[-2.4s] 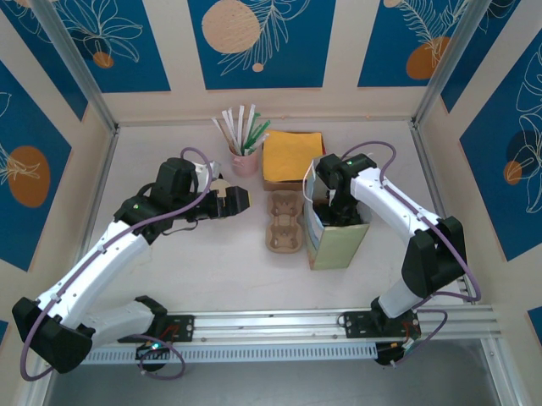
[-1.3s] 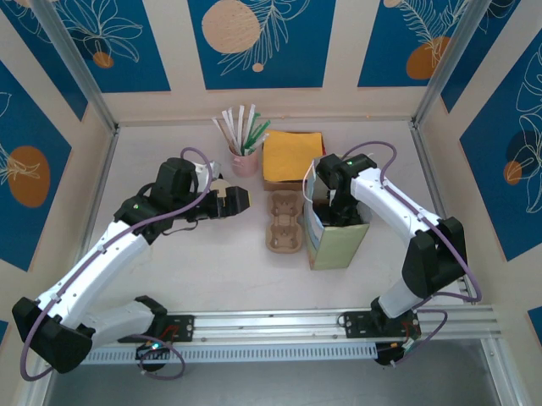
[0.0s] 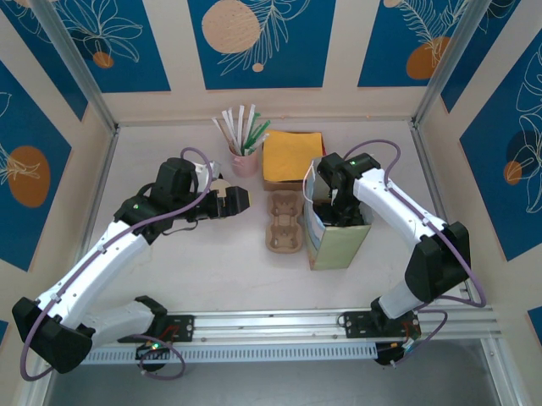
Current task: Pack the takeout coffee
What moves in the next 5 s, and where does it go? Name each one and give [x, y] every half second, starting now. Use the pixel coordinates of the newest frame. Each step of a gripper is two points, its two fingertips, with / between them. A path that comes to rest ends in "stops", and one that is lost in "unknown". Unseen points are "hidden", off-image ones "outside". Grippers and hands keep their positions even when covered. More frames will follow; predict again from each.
robot's left gripper: [226, 206]/[249, 201] [225, 205]/[249, 200] [224, 205]/[248, 200] [224, 205]/[248, 200] [225, 205]/[248, 200] [226, 205]/[250, 199] [225, 198]/[251, 192] [226, 173]/[255, 168] [228, 144]/[255, 142] [240, 131]/[254, 132] [245, 133]/[259, 136]
robot's right gripper: [322, 235]/[349, 238] [322, 235]/[349, 238] [322, 236]/[349, 239] [325, 233]/[347, 235] [327, 223]/[343, 226] [327, 212]/[341, 214] [330, 194]/[350, 197] [338, 166]/[372, 171] [340, 159]/[372, 163] [328, 155]/[357, 161] [325, 151]/[354, 158]

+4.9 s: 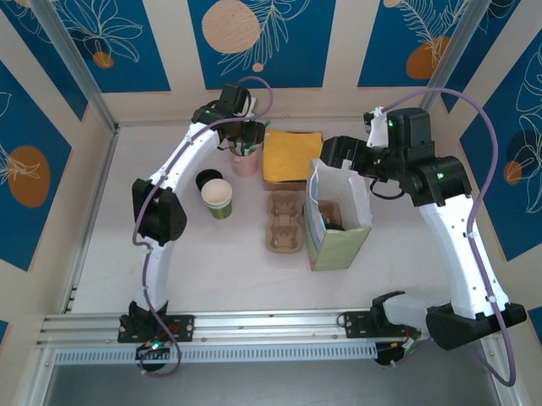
robot's left gripper: [244, 133]/[258, 135] [248, 126]/[261, 129] [251, 126]/[256, 127] [252, 125]/[252, 125] [250, 121]/[250, 121] [249, 118]/[249, 118] [252, 120]/[252, 120] [246, 127]/[246, 127] [245, 124]/[245, 124] [243, 119]/[243, 119] [242, 116]/[242, 116]

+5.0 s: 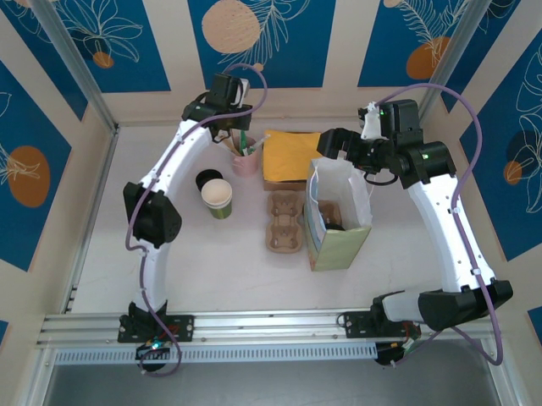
green wrapped straw: [243, 138] [242, 134] [241, 127] [239, 120] [266, 120] [299, 122] [327, 129] [334, 158] [335, 184] [332, 199] [335, 197]
robot's left gripper: [242, 116]/[242, 116] [241, 109]/[241, 109] [238, 100]/[238, 100] [232, 85]/[232, 85] [236, 65]/[236, 65] [282, 76]/[282, 76] [319, 107]/[319, 107] [343, 143]/[343, 143] [344, 157]/[344, 157] [335, 153]/[349, 163] [306, 128]/[337, 144]
robot's right gripper: [322, 146]/[349, 156] [322, 146]/[349, 156] [322, 146]/[349, 155] [323, 145]/[351, 155] [326, 150]/[353, 159] [345, 167]/[374, 176] [360, 180]/[390, 192] [363, 181]/[394, 194] [364, 182]/[394, 196] [362, 181]/[390, 195] [361, 171]/[390, 185]

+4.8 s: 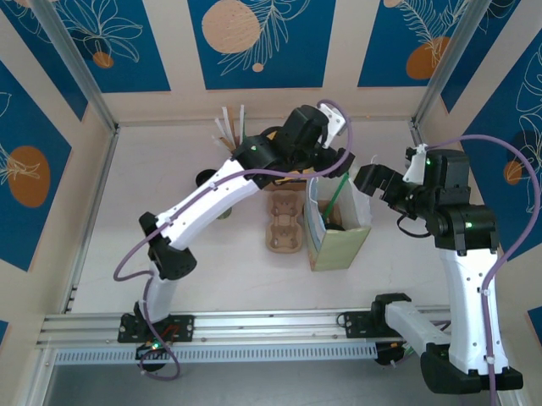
robot's left gripper: [324, 142]/[347, 156] [274, 122]/[308, 133] [253, 130]/[281, 133] [274, 143]/[294, 146] [283, 149]/[300, 151] [282, 153]/[300, 156] [281, 155]/[299, 158] [279, 158]/[295, 161] [283, 160]/[291, 161] [283, 157]/[289, 158] [284, 152]/[285, 152]
robot's right gripper: [361, 177]/[389, 191] [362, 157]/[391, 170] [359, 147]/[388, 161] [357, 140]/[386, 155] [355, 141]/[384, 155] [354, 145]/[382, 159] [353, 145]/[381, 160] [352, 146]/[380, 160] [352, 146]/[380, 161] stops

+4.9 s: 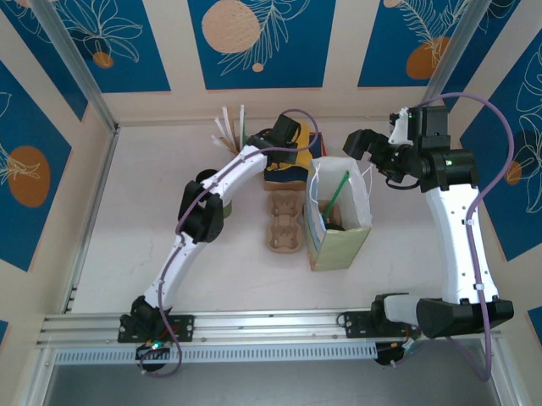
yellow napkin: [291, 147] [291, 141] [290, 133] [286, 116] [283, 102] [285, 107] [301, 132] [315, 149] [323, 165] [324, 173] [322, 171]
robot's left gripper: [284, 151]/[286, 152] [284, 152]/[284, 152] [285, 137]/[285, 137] [281, 119]/[281, 119] [269, 109]/[269, 109] [272, 116]/[272, 116] [291, 140]/[291, 140] [300, 156]/[300, 156] [313, 172]/[313, 172] [314, 181]/[314, 181] [312, 174]/[312, 174]
robot's right gripper: [349, 147]/[377, 163] [346, 148]/[374, 163] [346, 149]/[374, 164] [346, 149]/[374, 164] [346, 154]/[374, 168] [350, 161]/[377, 174] [354, 171]/[382, 184] [361, 179]/[390, 193] [369, 181]/[399, 197] stops

